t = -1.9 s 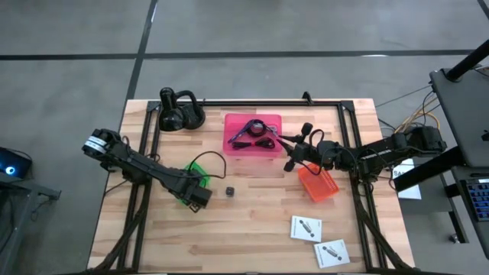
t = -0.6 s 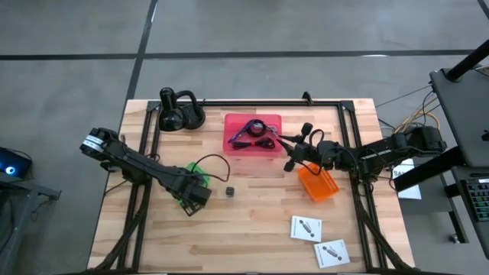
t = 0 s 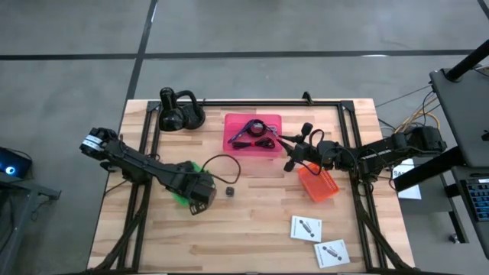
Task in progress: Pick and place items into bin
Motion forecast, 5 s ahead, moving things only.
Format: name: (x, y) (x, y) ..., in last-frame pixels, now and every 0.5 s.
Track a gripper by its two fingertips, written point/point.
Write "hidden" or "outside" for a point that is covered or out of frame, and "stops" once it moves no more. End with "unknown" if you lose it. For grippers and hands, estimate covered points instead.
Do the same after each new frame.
robot's left gripper: (197, 185)/(200, 195) (225, 178)/(226, 189) (235, 177)/(236, 188) (235, 181)/(235, 191) (235, 185)/(235, 195) (234, 186)/(234, 196) (235, 188)/(235, 194) (237, 187)/(237, 194) (238, 185)/(238, 191) (231, 182)/(232, 188) (216, 174)/(219, 180)

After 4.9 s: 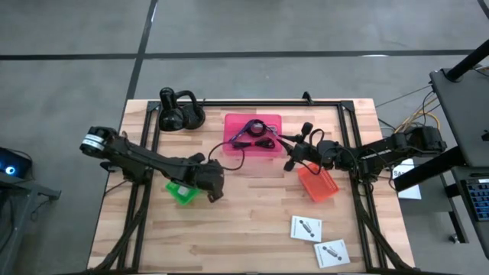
robot's left gripper: (217, 174)/(219, 180) (207, 175)/(210, 181) (196, 175)/(200, 180) (192, 175)/(196, 180) (193, 176)/(197, 181) (193, 175)/(198, 180) (188, 175)/(193, 179) (189, 175)/(195, 179) (195, 175)/(200, 181) (217, 171)/(220, 179) (237, 157)/(237, 158)

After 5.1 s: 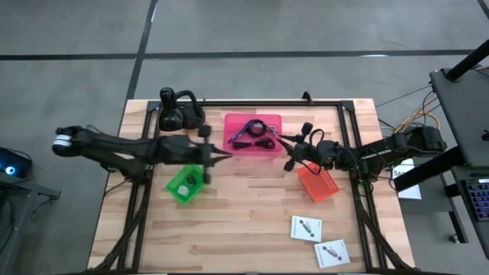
robot's left gripper: (231, 152)/(231, 152) (202, 155)/(202, 155) (193, 158)/(193, 158) stops
robot's right gripper: (276, 138)/(277, 136) (276, 140)/(277, 138) (274, 148)/(274, 146) (267, 174)/(266, 166) (278, 197)/(276, 186) (287, 214)/(286, 203) (295, 229)/(296, 218) (295, 237)/(297, 220) (299, 241)/(301, 220) (300, 244)/(300, 223) (299, 244)/(297, 222)

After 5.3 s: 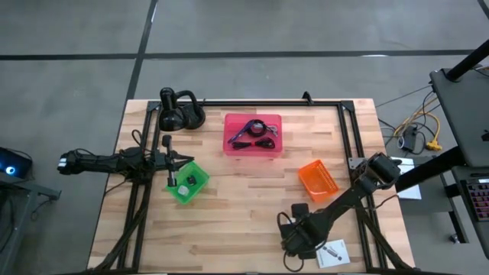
robot's right gripper: (300, 243)/(297, 222) (300, 242)/(297, 220) (297, 237)/(296, 216) (297, 228)/(300, 207) (307, 243)/(308, 221) (310, 239)/(310, 218) (310, 236)/(309, 221) (307, 236)/(306, 229) (306, 238)/(306, 237) (308, 227)/(312, 220) (296, 219)/(311, 209)

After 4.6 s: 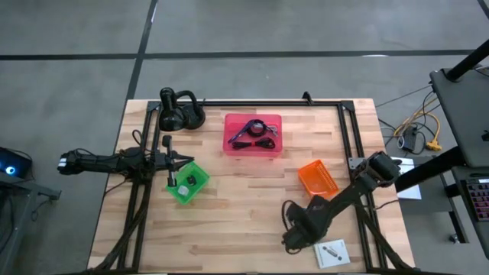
robot's right gripper: (306, 225)/(311, 216) (295, 219)/(311, 209) (296, 222)/(314, 215) (299, 222)/(316, 216) (301, 223)/(319, 219) (300, 224)/(318, 221) (302, 229)/(320, 225) (306, 228)/(319, 225) (311, 228)/(321, 224) (311, 224)/(323, 218) (307, 231)/(315, 224)

